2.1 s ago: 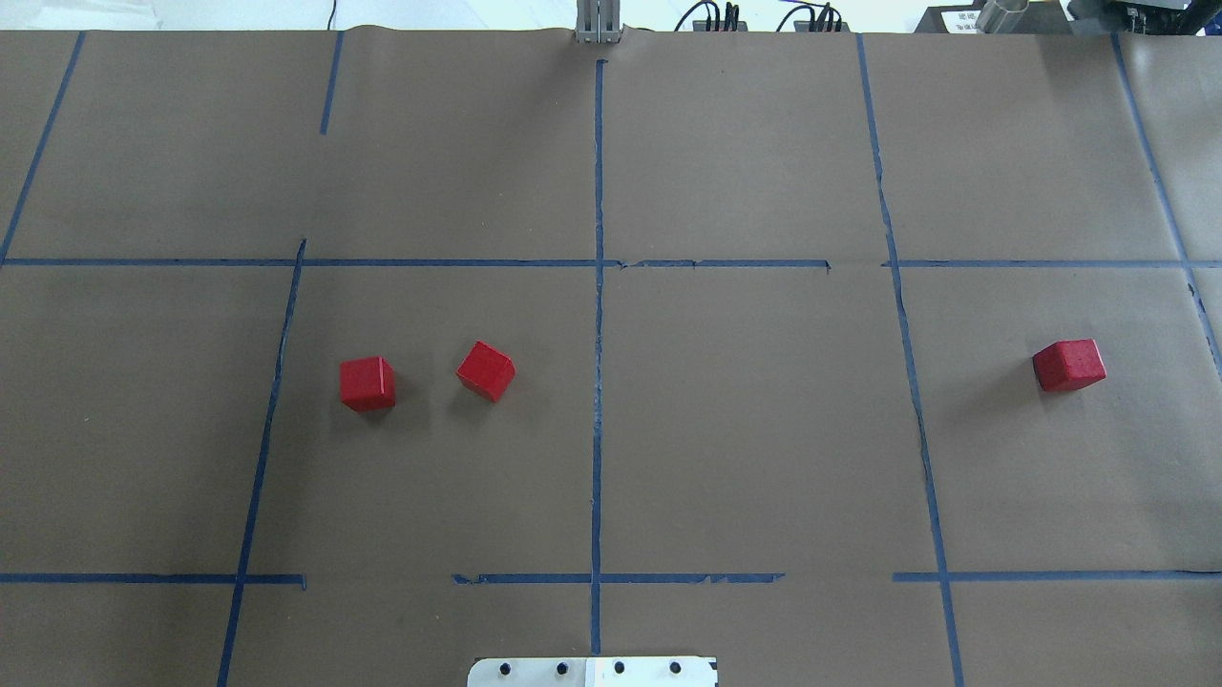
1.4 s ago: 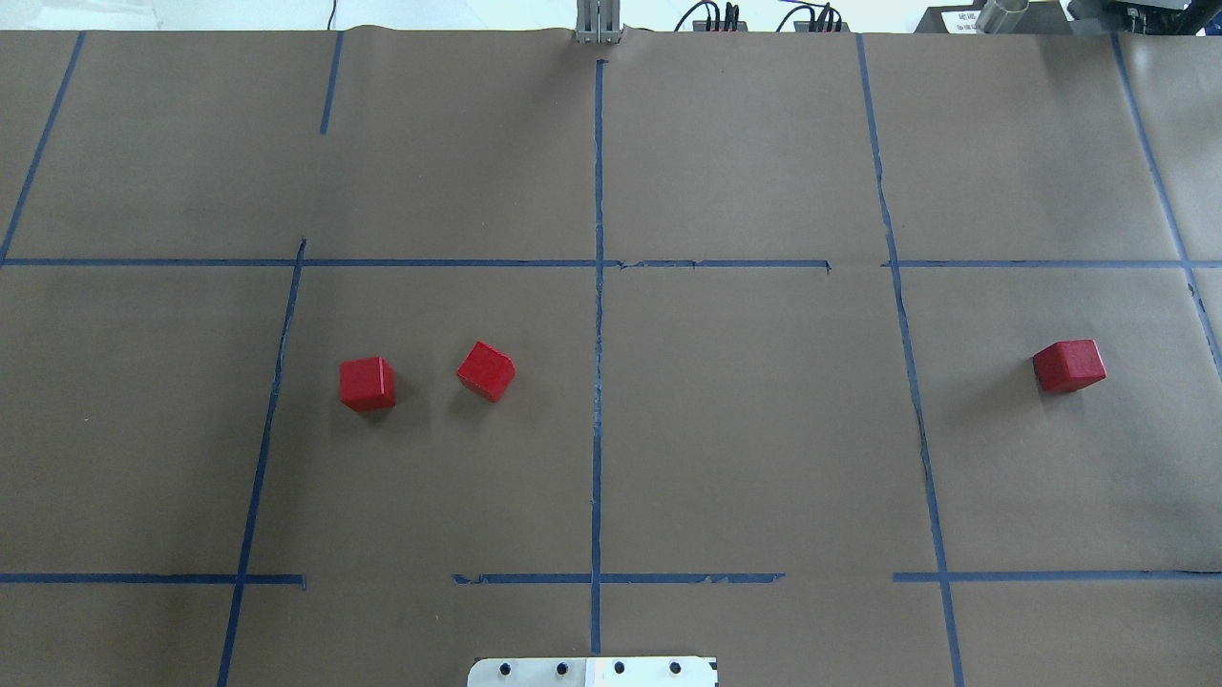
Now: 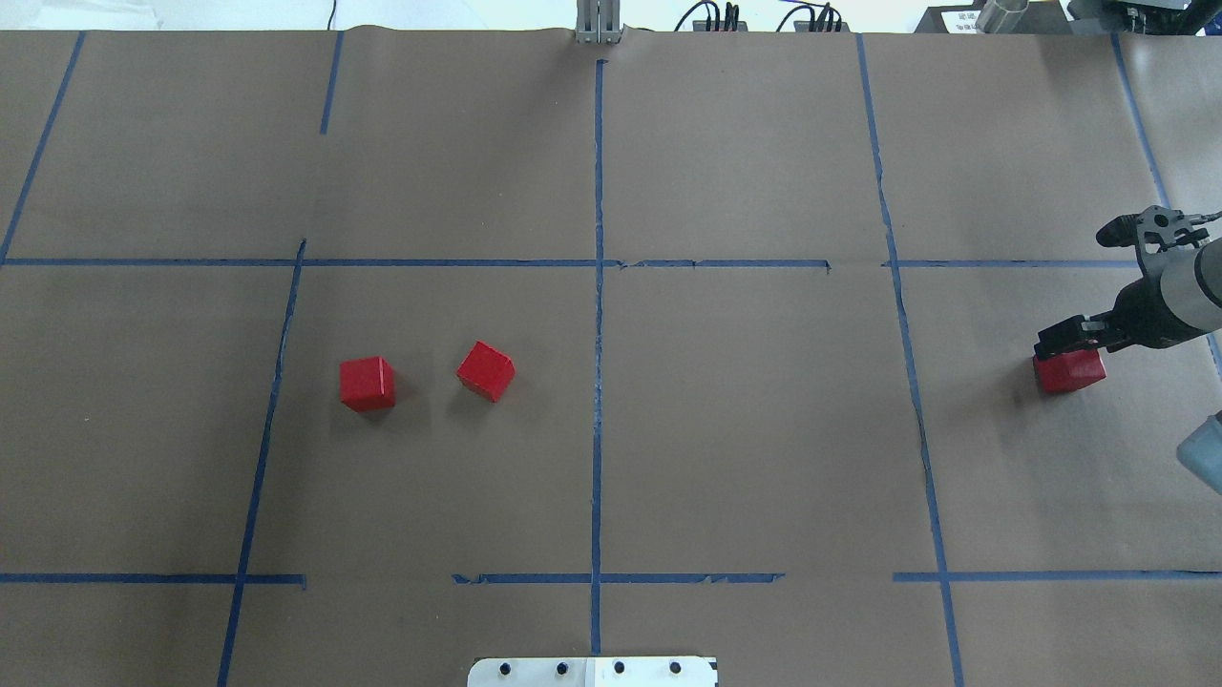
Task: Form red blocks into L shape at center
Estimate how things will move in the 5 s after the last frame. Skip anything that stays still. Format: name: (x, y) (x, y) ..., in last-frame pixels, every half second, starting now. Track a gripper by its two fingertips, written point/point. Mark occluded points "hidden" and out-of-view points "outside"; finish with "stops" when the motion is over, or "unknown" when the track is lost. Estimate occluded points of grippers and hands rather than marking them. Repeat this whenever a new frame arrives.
red cube: (1069, 365) (1069, 365) (1055, 355) (966, 327) (805, 335) (664, 374) (617, 389) (594, 399) stops
robot's right gripper: (1035, 353)/(1098, 345) (1033, 370)/(1089, 362) (1027, 364)/(1064, 358) (945, 326)/(981, 321) (771, 334)/(810, 333) (625, 376)/(668, 377) (571, 396)/(612, 397) (568, 404)/(613, 405) (557, 398)/(627, 399) (585, 324)/(661, 324) (757, 225)/(830, 218)

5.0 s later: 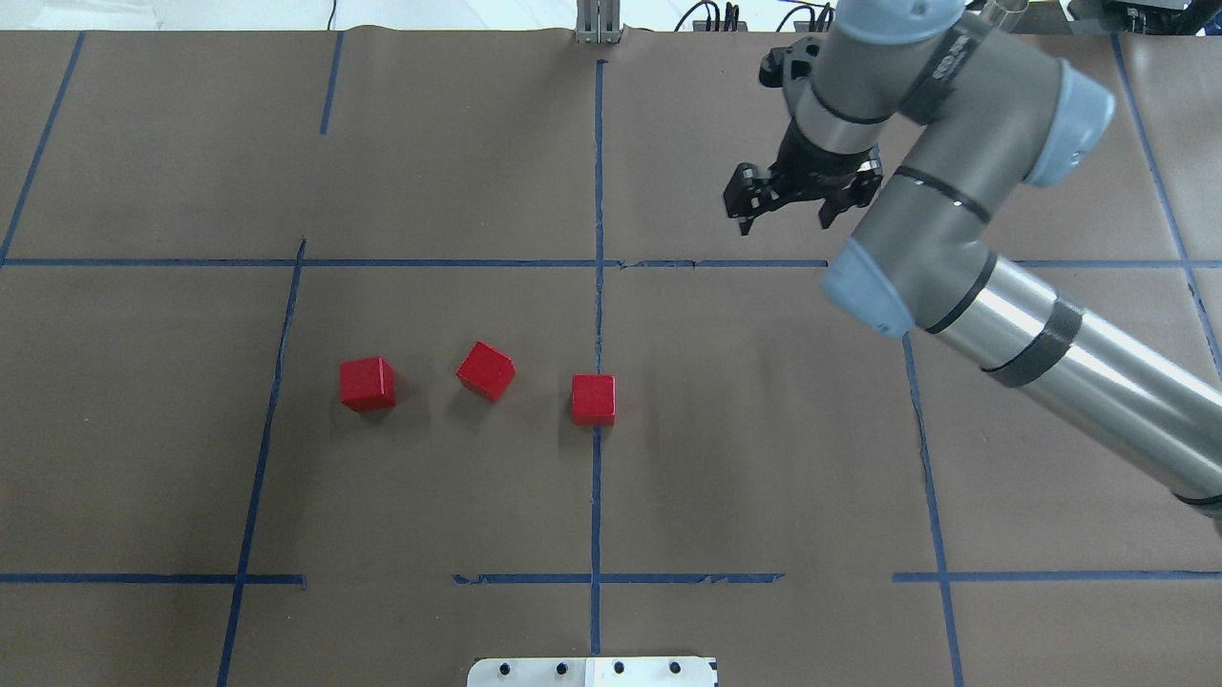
red cube: (485, 370) (485, 370) (485, 370) (485, 370) (485, 370) (485, 370) (485, 370) (487, 370) (490, 370) (513, 357) (542, 341)
robot's left gripper: outside outside outside (116, 254)/(170, 288) (320, 302)/(383, 335) (408, 352)/(475, 378) (450, 354)/(515, 375) (456, 356)/(520, 377) (471, 370)/(515, 384) (486, 361)/(524, 371) (526, 345)/(567, 345)
robot's right gripper: (738, 232)/(812, 226) (1009, 190)/(1073, 169) outside outside outside stops

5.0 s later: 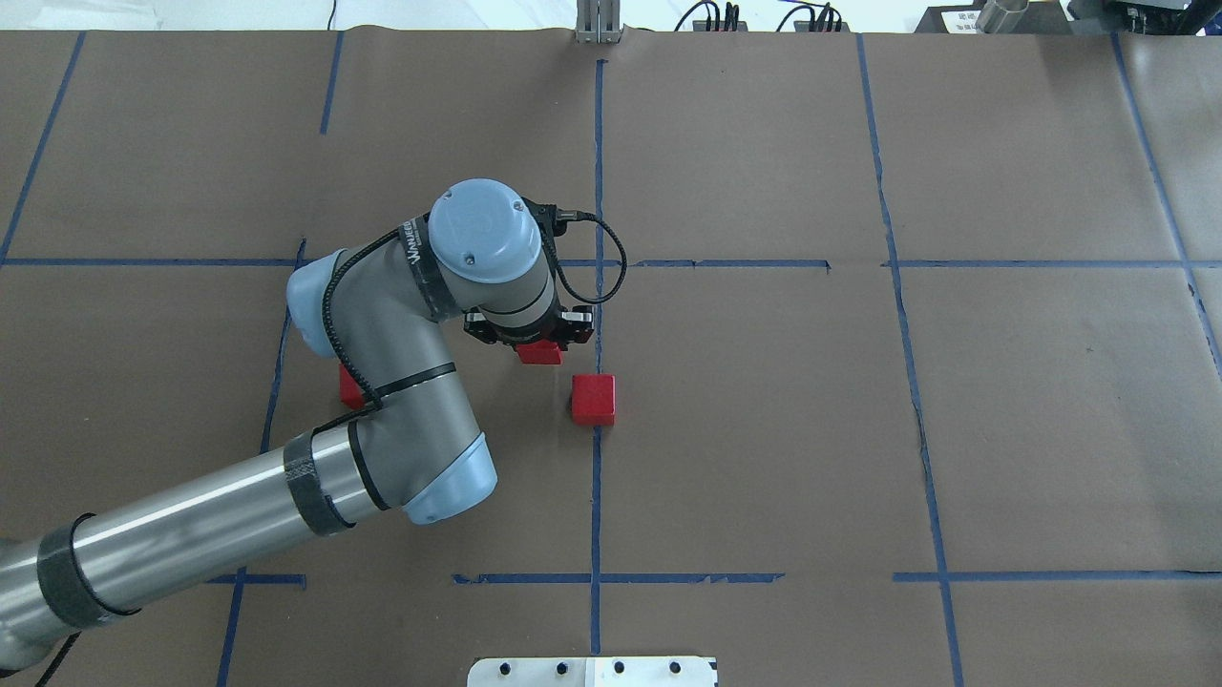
red cube: (538, 342) (579, 338) (588, 349) stops
robot's left gripper: (521, 347)/(562, 347) (562, 343)/(603, 339) (571, 357)/(612, 353) (572, 363)/(613, 359) stops

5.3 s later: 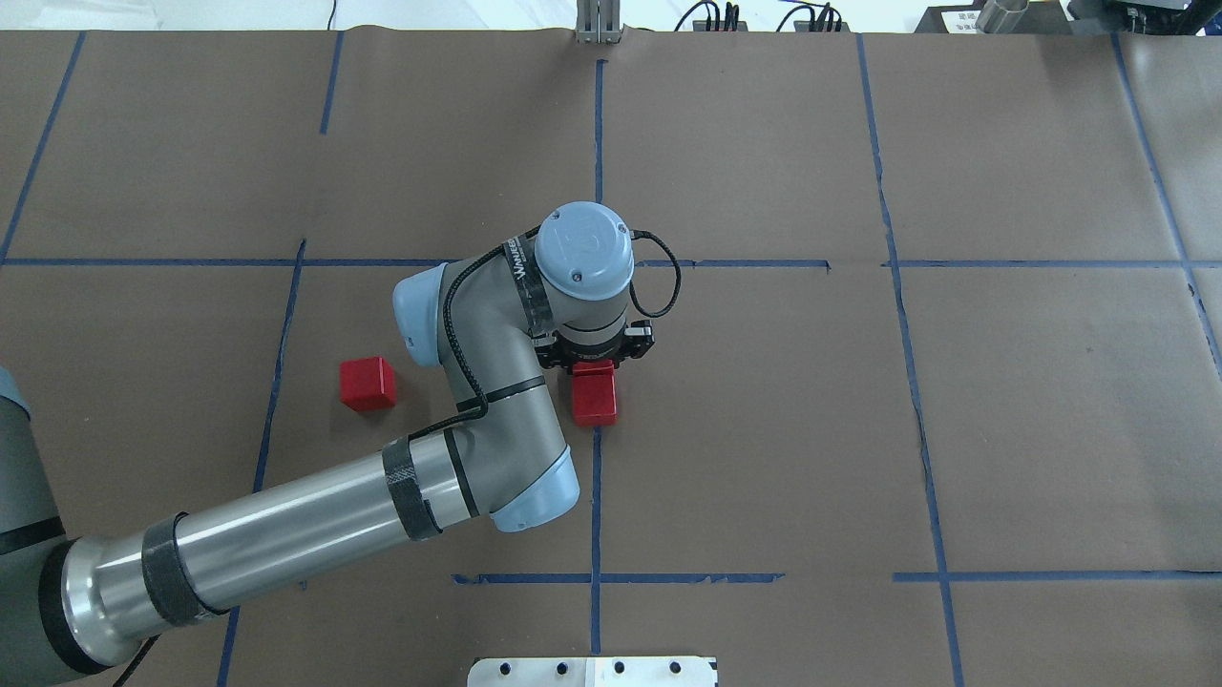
robot's left gripper: (575, 369)/(615, 364) (574, 370)/(615, 365) (572, 368)/(620, 363) (558, 347)/(627, 340) (457, 295)/(533, 298) (339, 319)/(418, 317) (318, 345)/(396, 333) (341, 365)/(415, 351) (342, 368)/(415, 354) (332, 372)/(404, 359) (329, 377)/(401, 365)

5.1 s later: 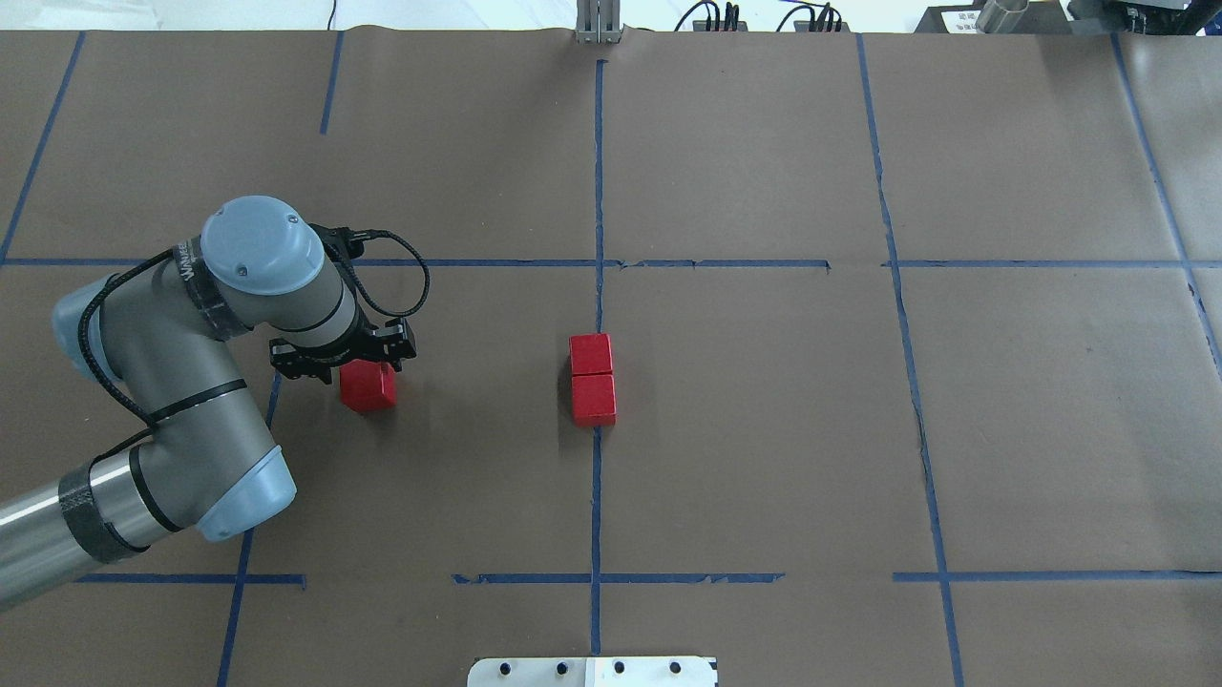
red cube: (367, 384) (370, 382) (384, 374) (429, 349) (483, 335) (525, 344) (540, 360) stops
robot's left gripper: (332, 379)/(400, 367) (347, 382)/(391, 374) (359, 375)/(401, 364) (406, 359)/(439, 330) (461, 351)/(474, 311) (515, 370)/(520, 330) (531, 389)/(534, 349) stops

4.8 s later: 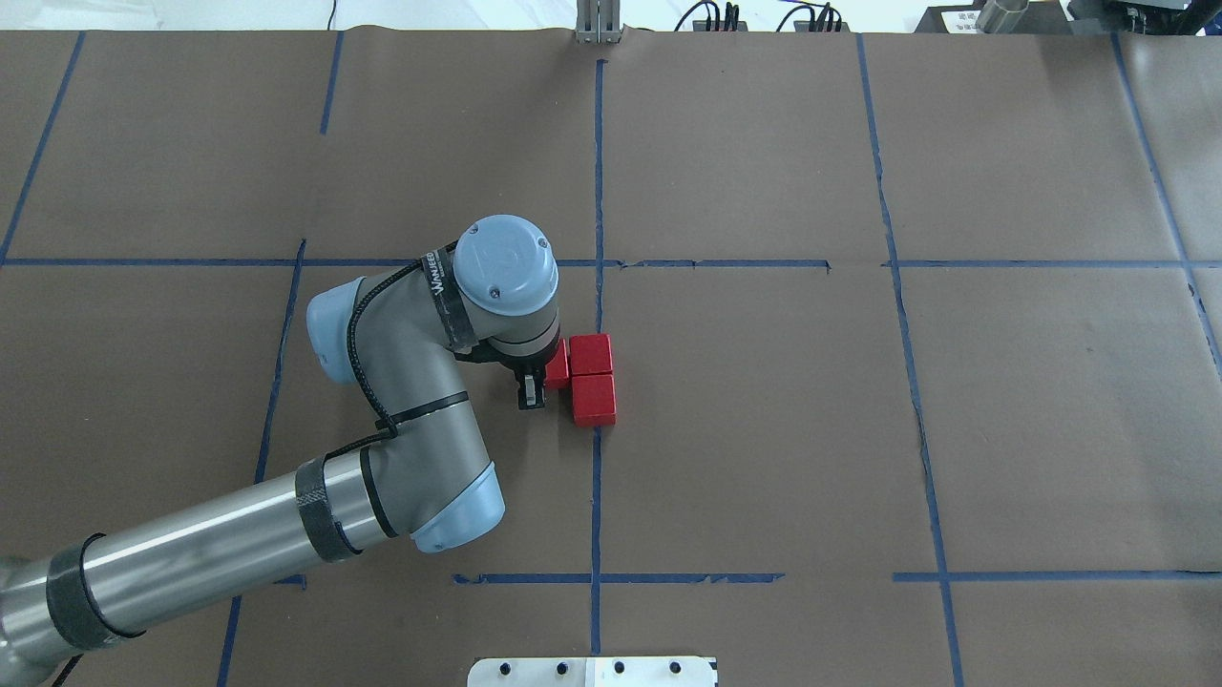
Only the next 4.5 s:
robot's left gripper: (537, 392)/(534, 352) (539, 394)/(536, 355) (540, 393)/(537, 353) (539, 393)/(536, 354) (541, 392)/(539, 352) (545, 391)/(544, 336) (522, 381)/(535, 310) (434, 359)/(490, 294) (249, 296)/(335, 277) (5, 274)/(86, 288)

